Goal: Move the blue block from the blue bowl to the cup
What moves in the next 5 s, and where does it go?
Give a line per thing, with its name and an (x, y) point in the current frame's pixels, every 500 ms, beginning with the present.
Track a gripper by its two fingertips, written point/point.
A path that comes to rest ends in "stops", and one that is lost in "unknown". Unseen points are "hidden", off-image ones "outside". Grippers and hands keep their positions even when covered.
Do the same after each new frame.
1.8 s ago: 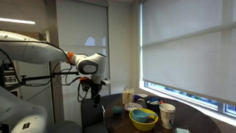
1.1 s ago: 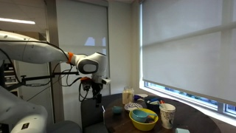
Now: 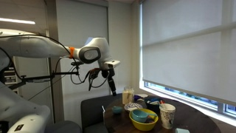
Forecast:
gripper: (115, 95)/(113, 90) (122, 99)/(124, 92) (136, 95)/(139, 87) (141, 95)/(145, 87) (145, 94)/(148, 86) (158, 97)/(157, 90) (154, 96)/(152, 90) (154, 99)/(152, 93) (154, 103)/(152, 97) (155, 103)/(153, 98) (153, 100)/(151, 96)

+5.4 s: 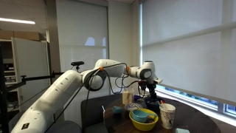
orange utensil: (160, 102) (160, 102) (160, 102) (160, 102) (160, 102) (160, 103) (159, 103) (158, 103) (157, 103) (154, 103) (154, 103)

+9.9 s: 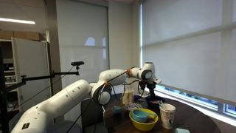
blue block: (152, 99) (151, 92) (148, 90) (151, 87) (153, 91) (160, 96) (166, 103) (167, 100) (169, 102) (169, 107) (169, 110)
gripper: (153, 101)/(152, 98) (153, 94)/(152, 92) (149, 93)/(150, 92) (151, 90)/(153, 89) (152, 94)/(155, 94) (158, 98)/(163, 99) (164, 104)/(169, 105) (166, 102)/(170, 103) (168, 104)/(173, 104) (165, 102)/(172, 102) (164, 89)/(174, 86)

